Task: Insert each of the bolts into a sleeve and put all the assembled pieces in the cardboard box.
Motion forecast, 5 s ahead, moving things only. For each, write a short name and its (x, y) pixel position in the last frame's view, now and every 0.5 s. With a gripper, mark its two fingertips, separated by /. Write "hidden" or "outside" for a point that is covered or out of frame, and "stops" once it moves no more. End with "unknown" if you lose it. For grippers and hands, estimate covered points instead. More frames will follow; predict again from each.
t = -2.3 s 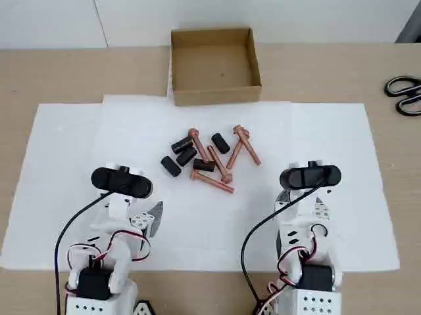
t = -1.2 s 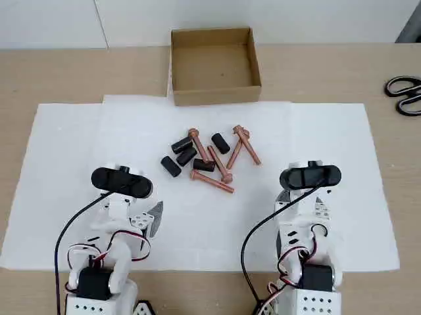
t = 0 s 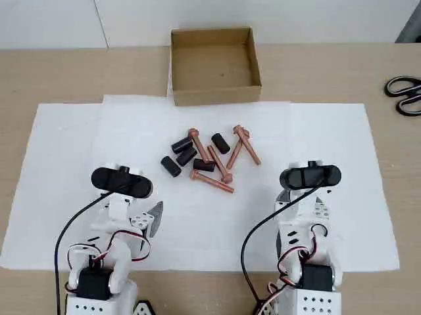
left gripper: (158, 203)/(162, 202) (158, 203)/(162, 202) (158, 203)/(163, 202) (133, 193)/(137, 192) (116, 186)/(120, 185) (114, 176)/(119, 177) (119, 169)/(124, 171) (127, 167)/(132, 168) (134, 165)/(139, 166) (100, 170)/(105, 171) (84, 175)/(89, 176)
right gripper: (289, 184)/(295, 183) (337, 169)/(346, 169) (403, 140)/(409, 151) (369, 126)/(384, 131) (310, 140)/(330, 138) (271, 161)/(290, 155) (252, 163)/(271, 156) (240, 156)/(259, 150) (228, 150)/(246, 144) (181, 163)/(198, 153) (165, 171)/(181, 159)

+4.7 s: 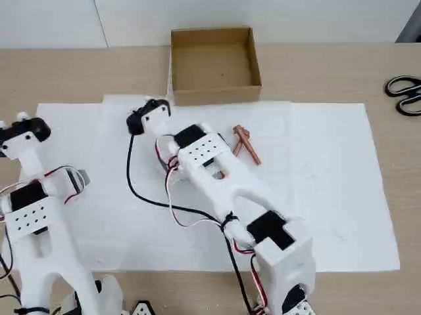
black sleeve: hidden (171, 166) hidden hidden hidden hidden hidden hidden (231, 102) (252, 100) (269, 98)
left gripper: (84, 175)/(88, 175) (85, 176)/(89, 177) (85, 176)/(89, 176) (84, 175)/(89, 176) (84, 175)/(89, 176) (84, 175)/(89, 176) (85, 176)/(90, 177) (108, 183)/(113, 183) (146, 193)/(151, 194) (161, 197)/(166, 198) (161, 197)/(166, 198)
right gripper: (169, 171)/(186, 160) (162, 171)/(178, 159) (163, 172)/(179, 160) (163, 173)/(179, 161) (164, 174)/(179, 162) (164, 171)/(178, 162) (165, 170)/(177, 162) (184, 151)/(196, 144) (213, 122)/(227, 115) (246, 107)/(261, 102) (262, 105)/(278, 100)

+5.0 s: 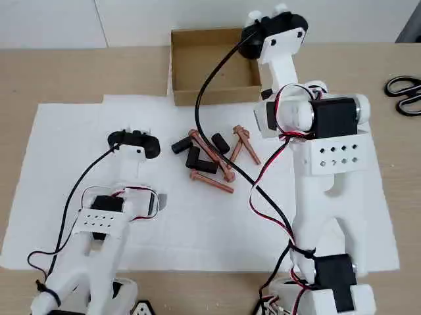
black sleeve: (269, 98) (284, 108) (305, 120) (327, 132) (332, 137) (325, 140) stops
copper bolt: (211, 181) (211, 181) (211, 181) (211, 181) (211, 181) (211, 181) (211, 181) (211, 181) (211, 182) (211, 182) (214, 193)
left gripper: (161, 197)/(166, 198) (161, 195)/(166, 196) (160, 193)/(165, 194) (159, 190)/(165, 191) (165, 151)/(176, 153) (173, 130)/(196, 132) (188, 135)/(209, 136) (190, 139)/(211, 136) (191, 142)/(209, 138) (192, 144)/(206, 141) (194, 144)/(205, 141)
right gripper: (262, 105)/(278, 100) (276, 115)/(293, 111) (298, 127)/(314, 124) (319, 139)/(336, 138) (324, 144)/(342, 143) (317, 146)/(334, 144) stops

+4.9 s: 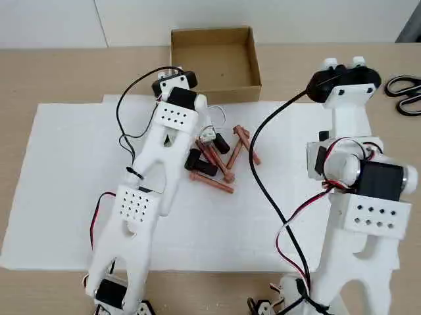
black sleeve: (324, 138) (324, 138) (324, 138) (325, 138) (326, 138) (328, 138) (338, 157) (338, 167) (309, 166) (275, 167) (261, 170)
copper bolt: (205, 150) (205, 144) (204, 132) (191, 103) (158, 64) (125, 24) (122, 74) (173, 92) (198, 86) (214, 75) (233, 77)
black sleeve: (207, 168) (194, 182) (186, 190) stops
copper bolt: (211, 182) (223, 223) (244, 251) (267, 256) (271, 256) (275, 257) (276, 257) (276, 257) (276, 257) (276, 257) hidden
left gripper: (193, 146)/(205, 142) (197, 139)/(206, 137) (199, 125)/(207, 125) (186, 98)/(196, 97) (153, 63)/(165, 62) (120, 29)/(134, 26) (116, 74)/(130, 73) (167, 91)/(181, 92) (191, 85)/(205, 86) (208, 75)/(221, 76) (227, 75)/(241, 78)
right gripper: (316, 144)/(334, 142) (316, 144)/(334, 142) (316, 144)/(334, 142) (317, 144)/(334, 143) (318, 144)/(336, 143) (319, 144)/(337, 143) (328, 155)/(347, 155) (327, 170)/(348, 169) (298, 169)/(317, 168) (264, 170)/(283, 167) (251, 174)/(269, 170)

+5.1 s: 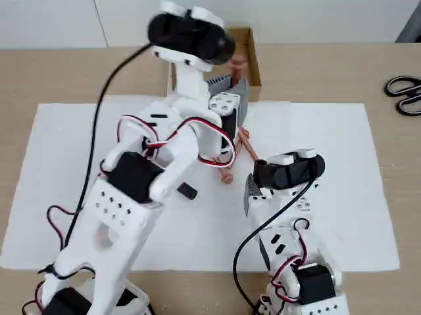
black sleeve: (261, 171) (249, 173) (246, 172) (246, 171) (246, 172) (246, 174) stops
copper bolt: (236, 78) (240, 105) (241, 115) (240, 117) (244, 120) (247, 122) (247, 125) (246, 128) (244, 135) (242, 142) (240, 150)
left gripper: (230, 76)/(243, 79) (235, 100)/(248, 103) (236, 111)/(248, 113) (235, 114)/(247, 116) (239, 116)/(251, 119) (242, 120)/(254, 122) (241, 123)/(254, 125) (240, 127)/(253, 129) (239, 134)/(251, 136) (237, 141)/(249, 143) (234, 150)/(246, 152)
right gripper: (251, 175)/(269, 170) (239, 178)/(257, 172) (236, 177)/(254, 171) (236, 176)/(254, 170) (236, 177)/(254, 171) (235, 179)/(253, 173) stops

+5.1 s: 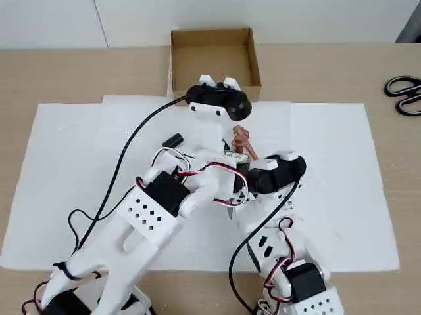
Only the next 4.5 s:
black sleeve: (243, 175) (243, 175) (243, 175) (243, 174) (265, 158) (287, 89) (262, 22) (237, 26) hidden (234, 75)
copper bolt: (239, 152) (239, 157) (245, 170) (243, 171) (265, 154) (288, 85) (262, 18) (237, 23) hidden (234, 74)
left gripper: (234, 153)/(245, 155) (234, 157)/(246, 159) (234, 163)/(253, 167) (193, 127)/(226, 131) (119, 146)/(150, 144) (74, 173)/(104, 170) (76, 178)/(105, 175) (75, 180)/(105, 178) (85, 177)/(113, 176) (110, 165)/(136, 168)
right gripper: (233, 180)/(251, 175) (233, 180)/(251, 175) (234, 177)/(252, 173) (234, 175)/(252, 172) (255, 158)/(274, 156) (278, 91)/(296, 90) (254, 28)/(270, 25) (228, 42)/(243, 39) (250, 46)/(268, 43) (313, 16)/(335, 14)

